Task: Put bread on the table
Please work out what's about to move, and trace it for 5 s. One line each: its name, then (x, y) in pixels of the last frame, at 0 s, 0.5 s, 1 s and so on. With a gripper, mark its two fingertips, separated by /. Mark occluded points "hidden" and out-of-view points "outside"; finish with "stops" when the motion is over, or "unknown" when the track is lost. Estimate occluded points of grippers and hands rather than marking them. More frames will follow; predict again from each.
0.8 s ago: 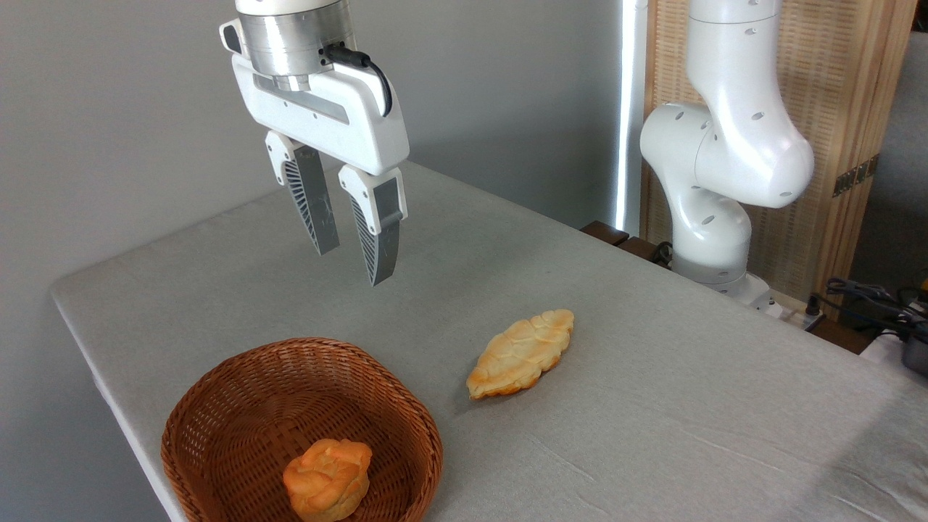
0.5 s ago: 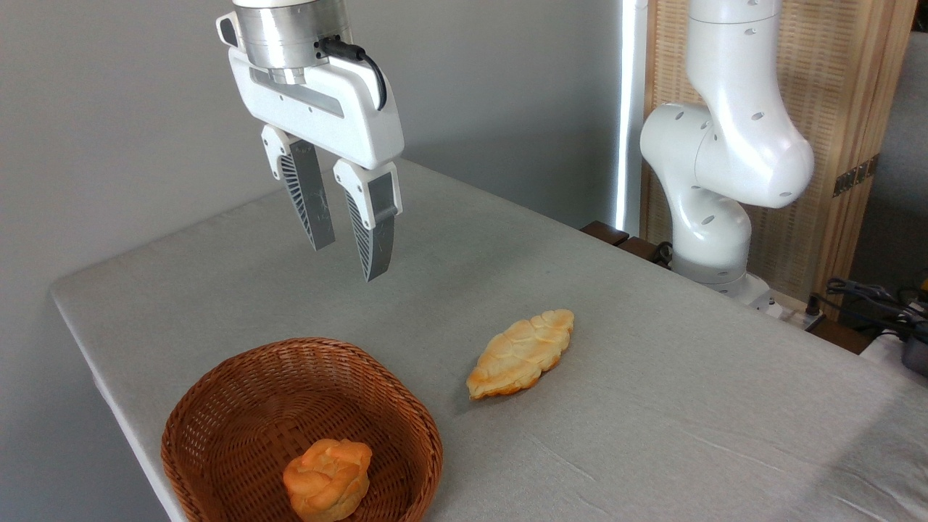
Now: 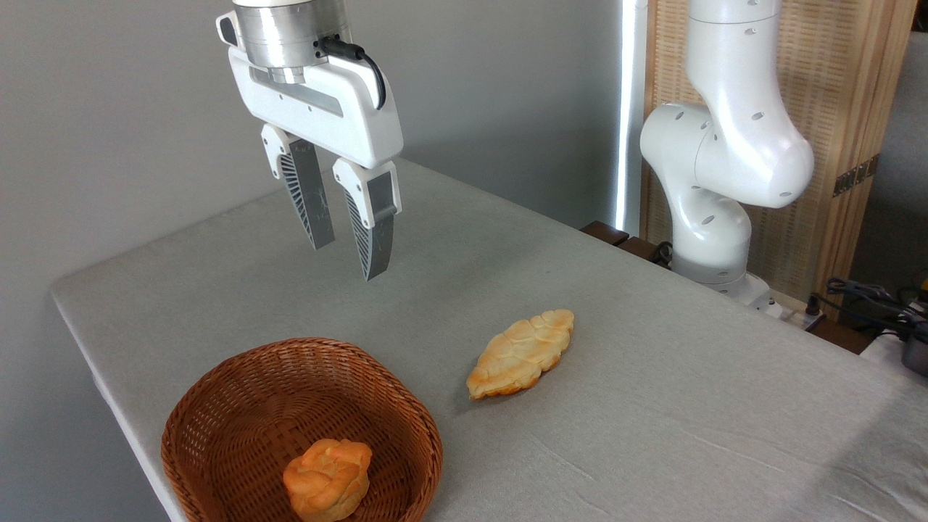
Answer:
round orange bread roll: (328, 480) (328, 480) (326, 482) (327, 481) (328, 480) (326, 481) (325, 483) (324, 483) (322, 474) (368, 384) (425, 276)
robot gripper: (323, 246)/(376, 277) (302, 318)/(355, 358) (309, 421)/(364, 463) (311, 468)/(371, 510) (294, 448)/(352, 492) (303, 467)/(358, 512) (307, 469)/(351, 509) (307, 470)/(347, 508) (307, 464)/(330, 485) (355, 377)/(370, 392) (415, 271)/(425, 283)

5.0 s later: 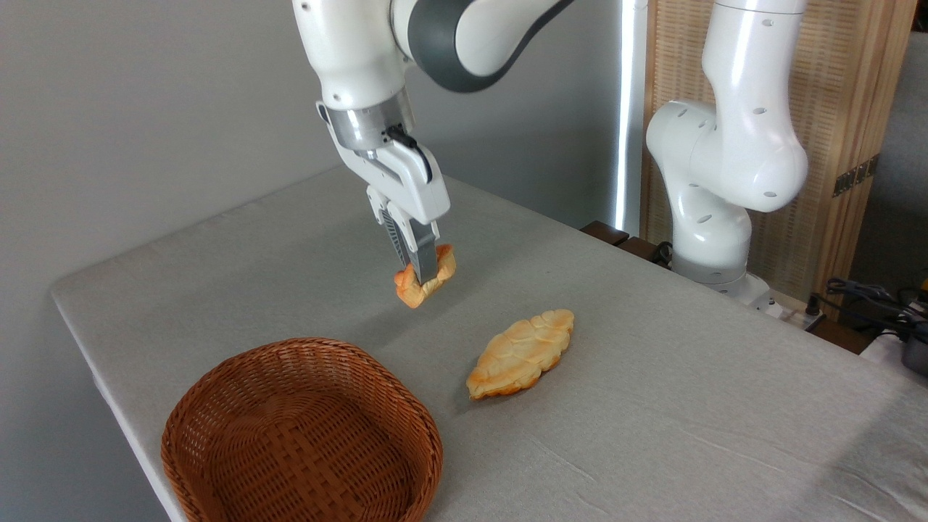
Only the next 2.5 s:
round orange bread roll: (425, 276) (447, 299) (454, 312) stops
robot gripper: (415, 271)/(425, 283) (425, 283)/(445, 301) (396, 265)/(428, 294) (351, 233)/(392, 267) (331, 222)/(376, 254) (326, 222)/(374, 254)

